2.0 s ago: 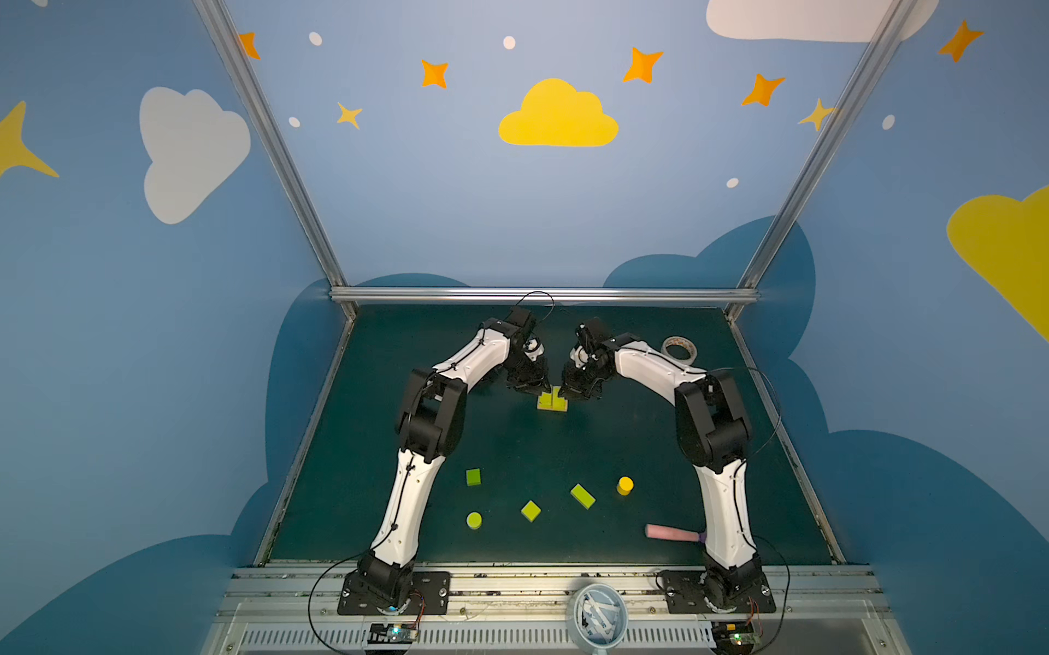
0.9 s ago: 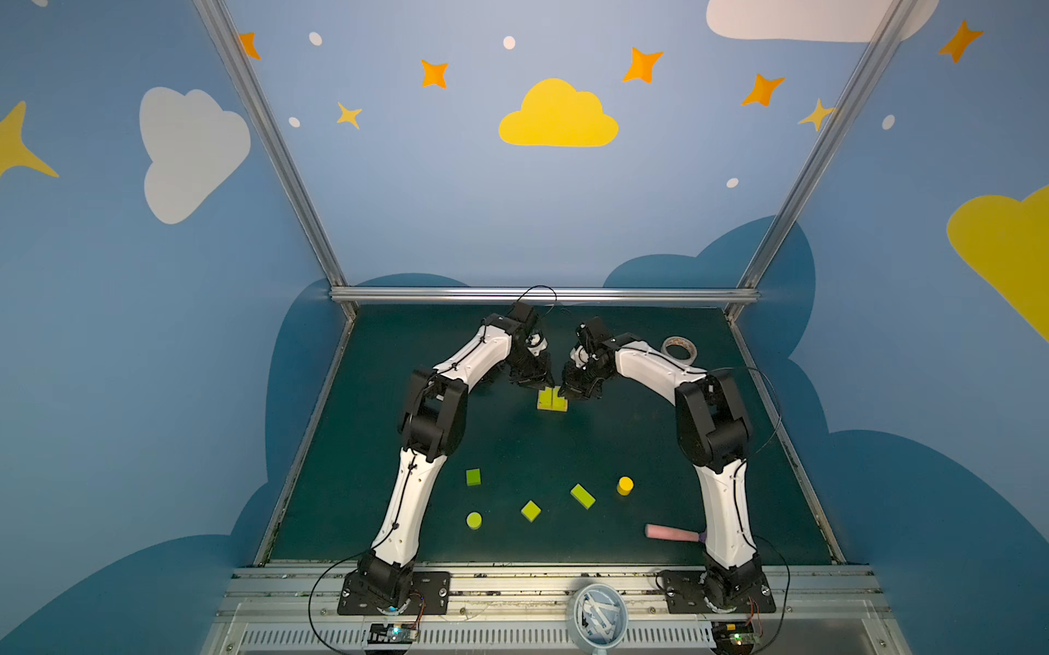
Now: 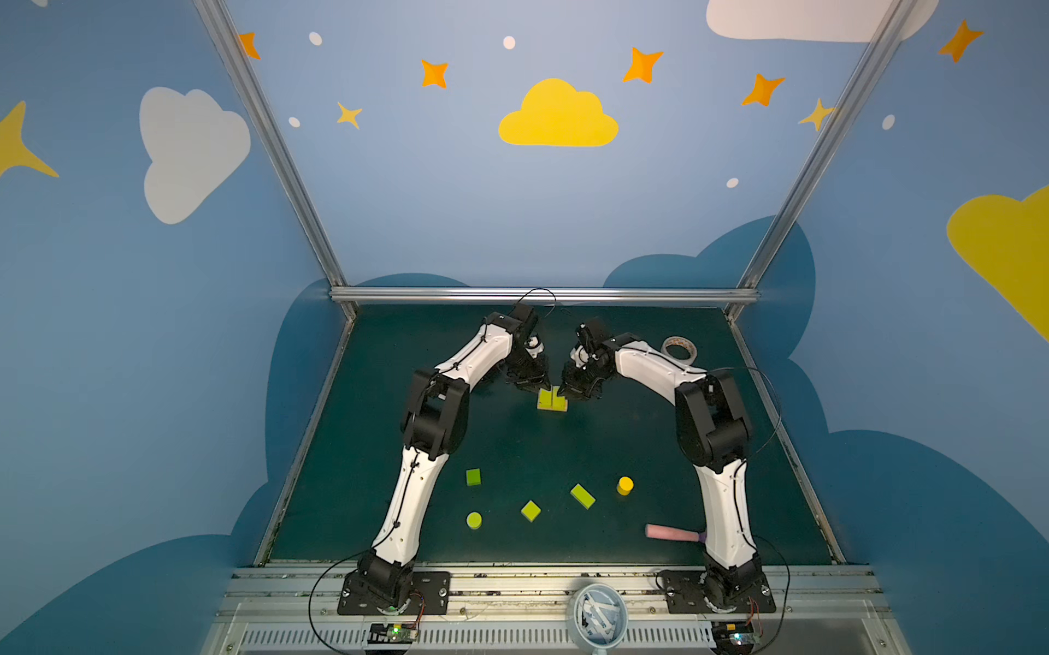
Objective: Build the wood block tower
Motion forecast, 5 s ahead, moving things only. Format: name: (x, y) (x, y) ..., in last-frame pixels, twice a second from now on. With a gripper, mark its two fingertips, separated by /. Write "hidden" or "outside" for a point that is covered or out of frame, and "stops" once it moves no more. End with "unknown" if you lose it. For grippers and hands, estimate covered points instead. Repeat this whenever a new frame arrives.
left gripper: (546, 390)/(549, 386) (546, 395)/(549, 391) (547, 395)/(550, 391) (546, 391)/(549, 388) (541, 378)/(544, 375) (538, 378)/(541, 374) (538, 378)/(541, 374) (538, 377)/(541, 374) (535, 383)/(539, 379) (530, 397)/(533, 393) (521, 420)/(525, 416)
right gripper: (559, 391)/(562, 396) (559, 391)/(562, 396) (559, 391)/(562, 396) (559, 391)/(562, 396) (565, 398)/(569, 403) (562, 405)/(565, 410) (559, 406)/(562, 410) (557, 405)/(560, 410) (559, 407)/(562, 412) (566, 414)/(569, 419) (578, 427)/(582, 432)

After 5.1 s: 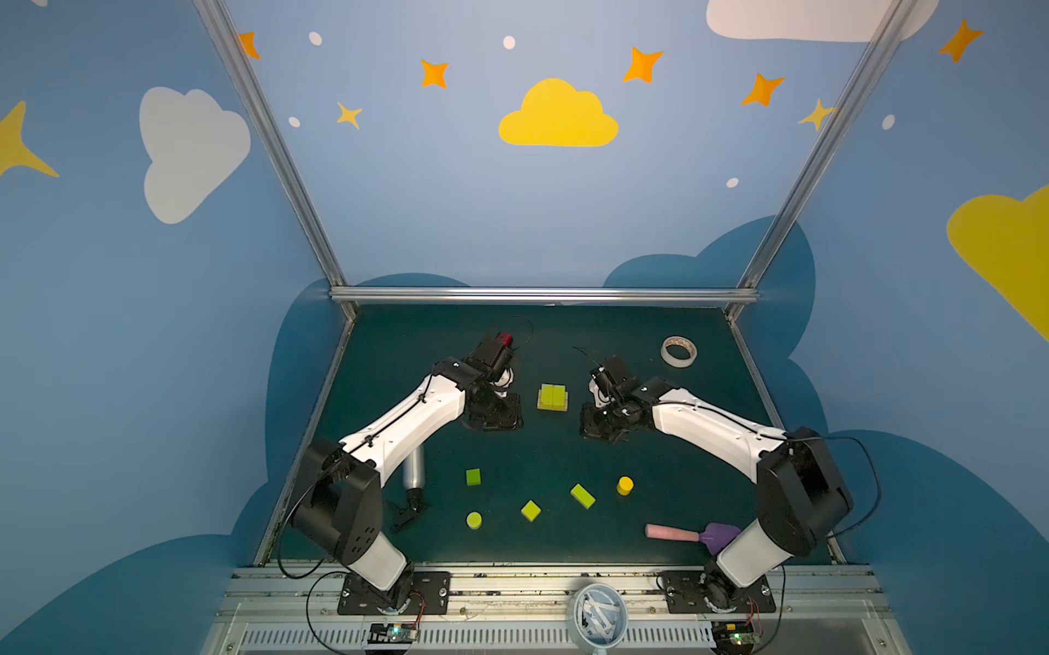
green cube: (474, 477) (474, 477) (474, 477) (474, 477) (474, 477) (475, 478) (475, 478) (489, 447) (518, 405) (541, 391) (546, 393)
left gripper: (518, 427)/(523, 424) (476, 457)/(501, 454) (459, 471)/(494, 467) (456, 475)/(492, 472) (459, 477)/(488, 473) (469, 478)/(483, 477) (469, 478)/(483, 477) (482, 447)/(498, 446) (509, 405)/(526, 404) (533, 389)/(549, 391) (538, 391)/(554, 393)
right gripper: (582, 432)/(587, 437) (589, 439)/(596, 444) (590, 442)/(600, 447) (590, 442)/(600, 447) (590, 442)/(600, 447) (590, 442)/(600, 447) (590, 442)/(600, 447) (591, 443)/(601, 448) (596, 444)/(607, 449) (607, 439)/(622, 447) (608, 439)/(623, 447)

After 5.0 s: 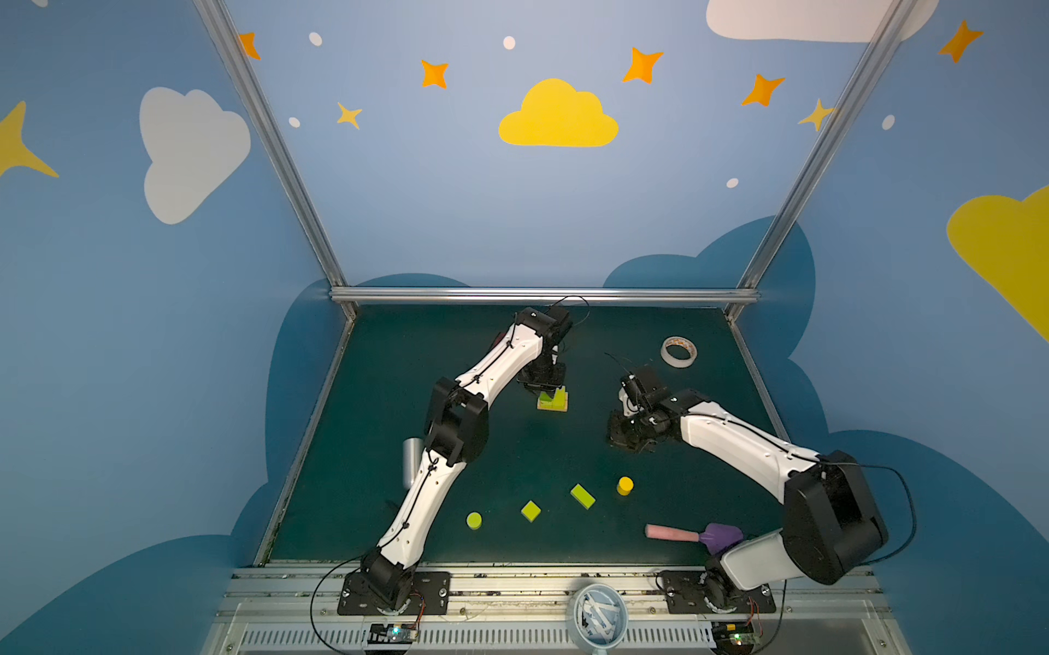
left gripper: (538, 391)/(554, 393) (541, 393)/(557, 395) (539, 390)/(556, 391) (539, 390)/(556, 391) (539, 391)/(556, 393) (539, 391)/(556, 393) (537, 390)/(558, 392) (534, 390)/(561, 391) (533, 386)/(561, 390) (520, 357)/(546, 360) (464, 386)/(487, 385)
right gripper: (608, 439)/(623, 447) (608, 442)/(624, 450) (608, 442)/(624, 450) (608, 442)/(624, 450) (608, 442)/(624, 450) (608, 442)/(624, 450) (607, 443)/(624, 451) (606, 444)/(624, 452) (606, 442)/(626, 450) (567, 439)/(593, 444) (533, 485)/(552, 496)

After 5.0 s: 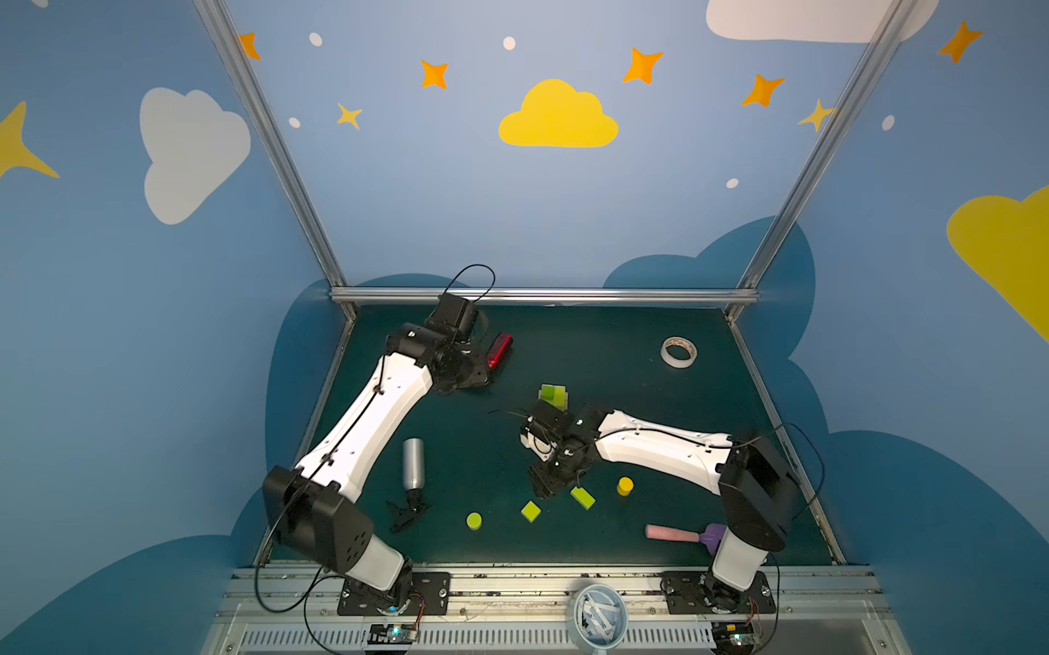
left gripper: (464, 386)/(487, 385) (453, 404)/(475, 400) (448, 412)/(470, 407) (448, 411)/(470, 406) (449, 411)/(472, 406) (449, 411)/(472, 406) (450, 410)/(473, 405) (457, 407)/(478, 401) (466, 402)/(486, 395) (479, 395)/(496, 387) (493, 388)/(507, 380)
right gripper: (533, 485)/(552, 496) (520, 499)/(541, 513) (516, 505)/(536, 521) (518, 506)/(536, 521) (522, 507)/(535, 519) (523, 508)/(534, 519) (523, 507)/(534, 518) (527, 493)/(540, 502) (535, 472)/(549, 477) (545, 447)/(560, 449) (549, 425)/(564, 426)

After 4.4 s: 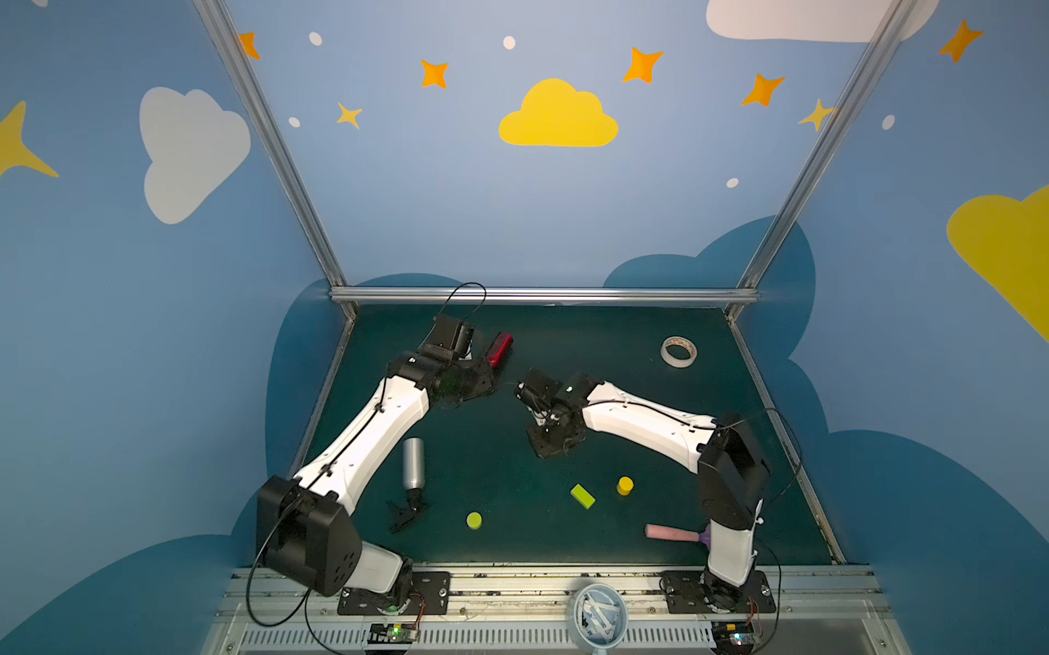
left gripper: (477, 396)/(495, 388) (491, 389)/(506, 381) (505, 382)/(516, 375) (518, 375)/(526, 368) stops
right gripper: (544, 450)/(559, 452) (549, 428)/(563, 429) (553, 406)/(568, 406) (557, 385)/(572, 385) stops

